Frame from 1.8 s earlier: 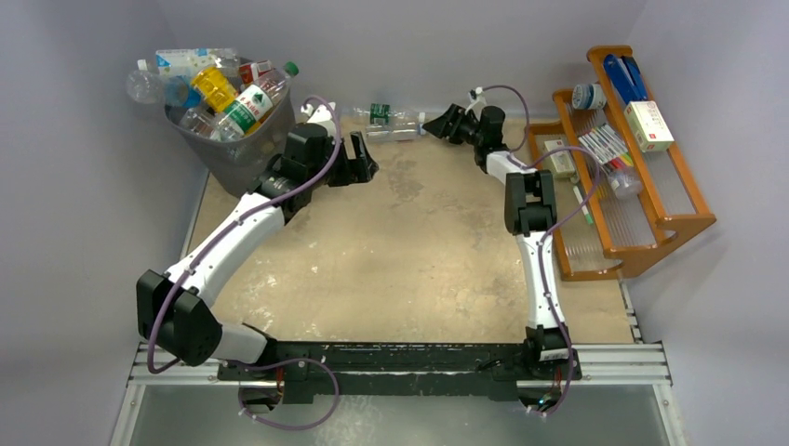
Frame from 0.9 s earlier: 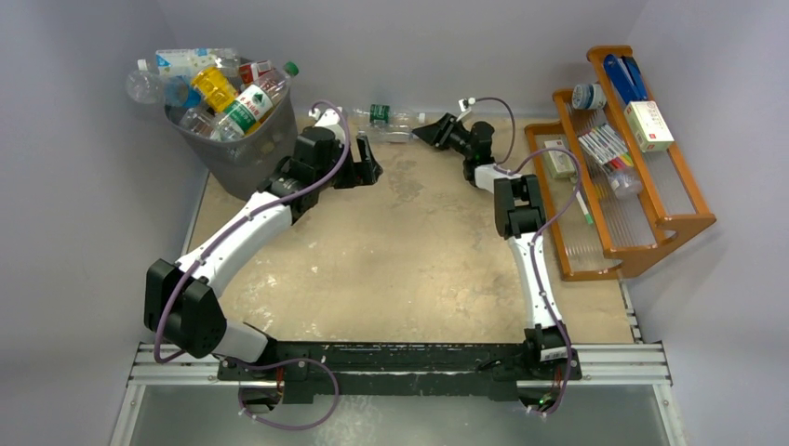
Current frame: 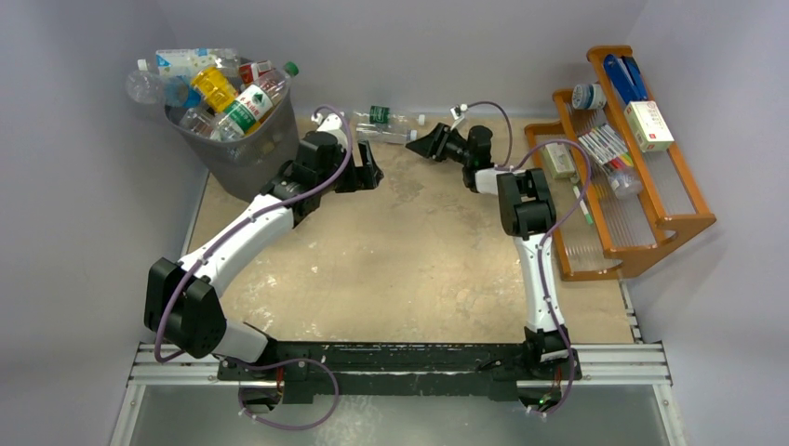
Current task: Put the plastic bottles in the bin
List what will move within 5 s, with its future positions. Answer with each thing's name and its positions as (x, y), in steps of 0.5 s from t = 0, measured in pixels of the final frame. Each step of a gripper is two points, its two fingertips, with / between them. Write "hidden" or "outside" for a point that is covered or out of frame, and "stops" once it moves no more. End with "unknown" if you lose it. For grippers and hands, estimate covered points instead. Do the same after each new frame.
clear unlabelled plastic bottle: (387, 134) (386, 133) (387, 133) (383, 149) (378, 170) (370, 197) (361, 226) (360, 240) (364, 241) (369, 240) (370, 210)
robot's left gripper: (352, 176)/(382, 174) (352, 178)/(381, 176) (352, 178)/(382, 177) (352, 179)/(382, 177) (350, 184)/(381, 181) (343, 228)/(371, 217) (329, 256)/(352, 236) (329, 259)/(351, 238) (333, 246)/(354, 224) (352, 236)/(372, 219) (359, 214)/(374, 207)
robot's right gripper: (407, 145)/(415, 146) (409, 133)/(420, 136) (409, 127)/(418, 130) (405, 135)/(411, 136) (402, 163)/(406, 164) (402, 200)/(406, 201) (390, 247)/(396, 246) (371, 272)/(380, 269) (364, 282)/(373, 278) (377, 274)/(387, 267) (393, 279)/(404, 271)

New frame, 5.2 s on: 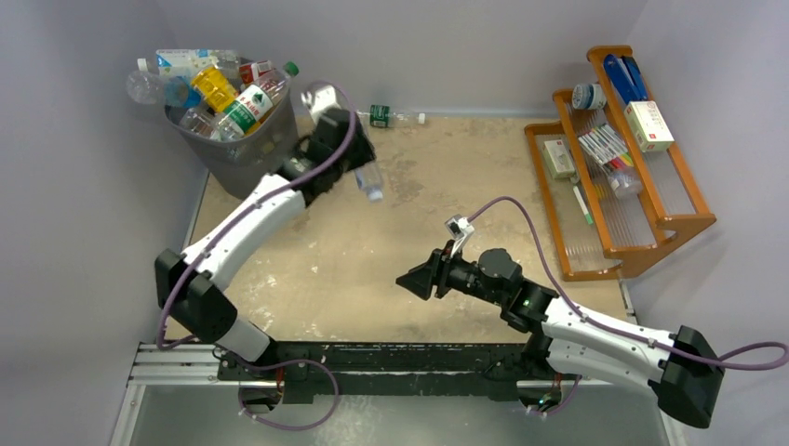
clear unlabelled plastic bottle: (365, 171) (264, 75) (239, 58) (234, 61) (229, 64) stops
robot's left gripper: (352, 153)/(369, 146) (239, 61)/(255, 48) (198, 64)/(211, 49) (213, 58)/(224, 44) (215, 60)/(229, 43) (215, 62)/(230, 44) (214, 65)/(231, 45) (212, 67)/(231, 44) (185, 56)/(207, 29) (225, 95)/(248, 73) (348, 152)/(377, 143)
robot's right gripper: (397, 278)/(408, 271) (401, 285)/(412, 278) (395, 297)/(406, 292) (385, 295)/(396, 290) (384, 295)/(395, 289) (383, 294)/(394, 289) (382, 294)/(393, 288) (382, 293)/(392, 287) (382, 296)/(392, 290) (389, 255)/(408, 248) (446, 148)/(464, 149)

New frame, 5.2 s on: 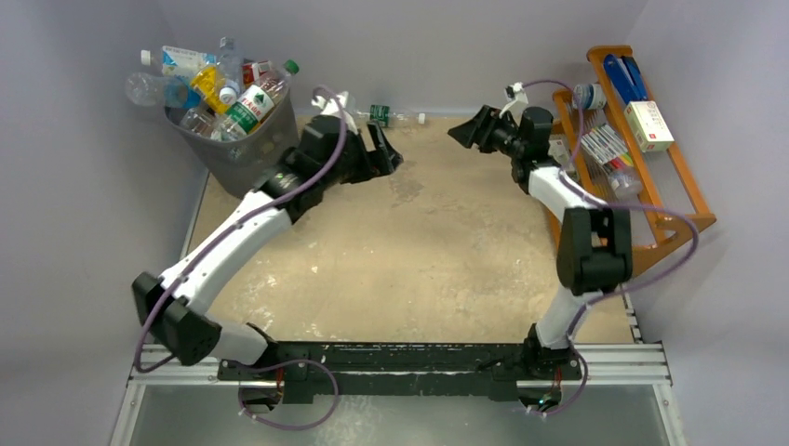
small green-label bottle with white cap: (388, 117) (388, 117) (388, 117) (388, 117) (391, 115) (391, 116) (397, 117) (408, 117) (427, 121) (452, 132) (459, 142)
robot's left gripper: (370, 164)/(400, 157) (375, 153)/(403, 145) (336, 126)/(359, 112) (342, 126)/(362, 114) (335, 120)/(355, 109) (349, 111)/(367, 102) (361, 116)/(378, 109) (372, 124)/(387, 119) (399, 136)/(414, 133) (405, 124)/(424, 124) (415, 140)/(433, 139)
robot's right gripper: (449, 132)/(464, 134) (431, 121)/(441, 125) (429, 115)/(439, 118) (429, 118)/(438, 121) (430, 118)/(437, 121) (430, 117)/(437, 119) (430, 117)/(437, 119) (430, 118)/(437, 121) (436, 133)/(441, 136) (446, 145)/(453, 150) (456, 135)/(470, 146)

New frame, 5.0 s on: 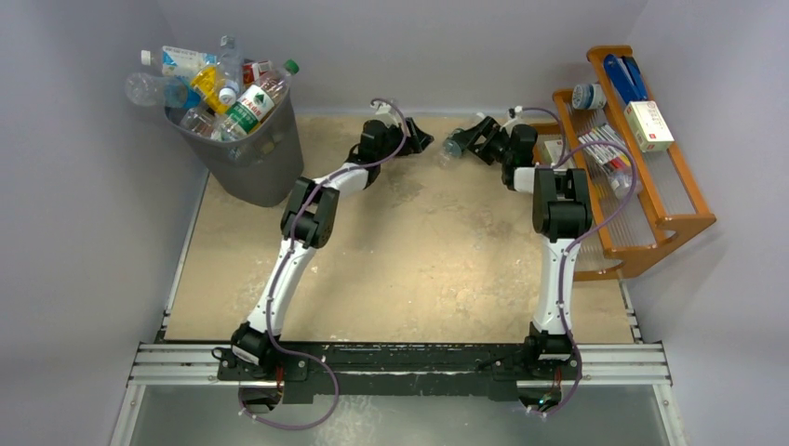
small green-label bottle with white cap: (459, 142) (459, 142) (440, 167) (424, 222) (427, 221) (429, 215) (426, 212) (423, 209) (361, 152) (292, 88) (187, 99)
robot's left gripper: (414, 140)/(433, 139) (434, 153)/(450, 153) (417, 190)/(434, 188) (383, 224)/(403, 218) (409, 225)/(435, 220) (414, 223)/(444, 220) (410, 215)/(441, 211) (414, 207)/(433, 205) (412, 194)/(425, 193) (291, 74)/(307, 66) (158, 86)/(171, 74)
robot's right gripper: (456, 136)/(470, 146) (456, 135)/(469, 144) (436, 166)/(449, 171) (420, 224)/(440, 227) (443, 223)/(470, 221) (456, 242)/(483, 238) (455, 250)/(480, 245) (455, 259)/(477, 253) (454, 262)/(475, 257) (449, 260)/(469, 255) (442, 259)/(460, 255)

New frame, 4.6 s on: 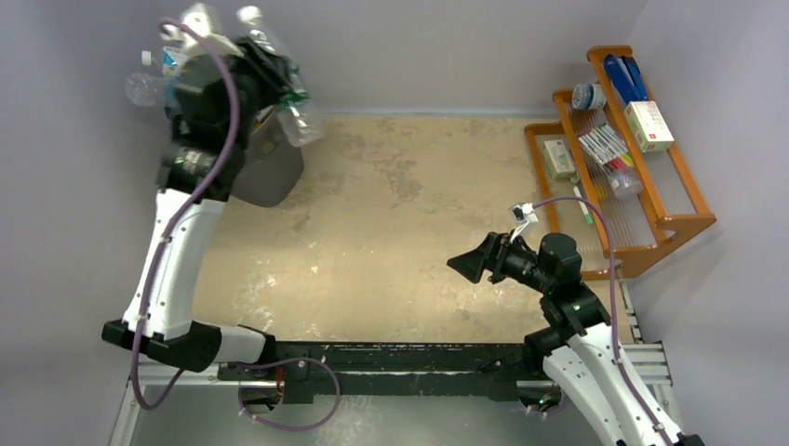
small green-label bottle with white cap: (284, 80) (173, 102) (170, 88) (168, 74) (188, 82) (193, 87) (196, 90) (198, 92) (204, 101) (209, 111) (215, 121)
robot's left gripper: (268, 67)/(284, 58) (158, 90)/(171, 78) (138, 74)/(152, 62) (136, 55)/(151, 45) (169, 59)/(185, 52) (169, 65)/(186, 58) (166, 69)/(191, 58) (165, 71)/(195, 57) (176, 86)/(205, 72) (168, 83)/(198, 68) (185, 95)/(207, 83)
robot's right gripper: (448, 260)/(468, 256) (441, 260)/(459, 256) (437, 270)/(453, 265) (431, 267)/(445, 262) (430, 266)/(443, 260) (429, 268)/(442, 262) (429, 268)/(442, 261) (429, 270)/(443, 263) stops

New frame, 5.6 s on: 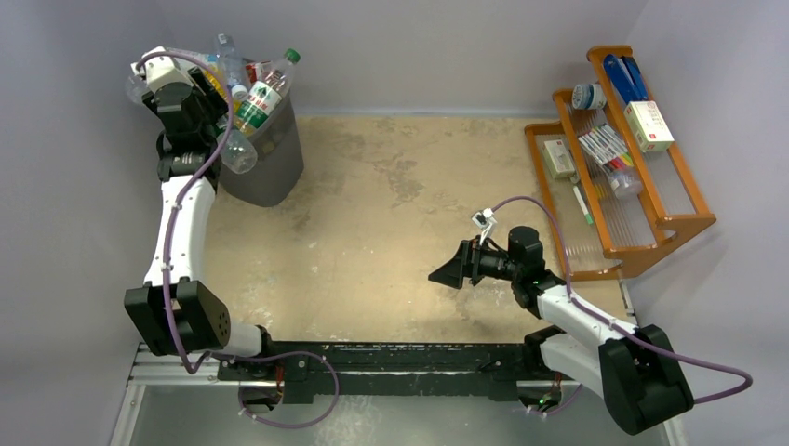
small green-label bottle with white cap: (222, 129) (219, 135) (220, 142) (224, 148) (226, 151) (229, 153) (232, 156) (235, 159) (238, 172) (242, 188) (247, 204)
robot's left gripper: (184, 104)/(210, 90) (188, 107)/(203, 98) (189, 113)/(201, 105) (186, 123)/(208, 107) (186, 123)/(208, 108) (189, 127)/(211, 112) (196, 129)/(217, 114) (204, 136)/(224, 121) (207, 152)/(227, 136) (216, 175)/(234, 159) (222, 189)/(247, 168)
robot's right gripper: (429, 275)/(442, 268) (430, 275)/(442, 268) (429, 274)/(441, 268) (395, 256)/(404, 250) (327, 201)/(322, 209) (305, 172)/(290, 172) (277, 187)/(265, 193) (267, 186)/(257, 195) (253, 200)/(243, 210) (245, 230)/(240, 237) (252, 244)/(246, 251)

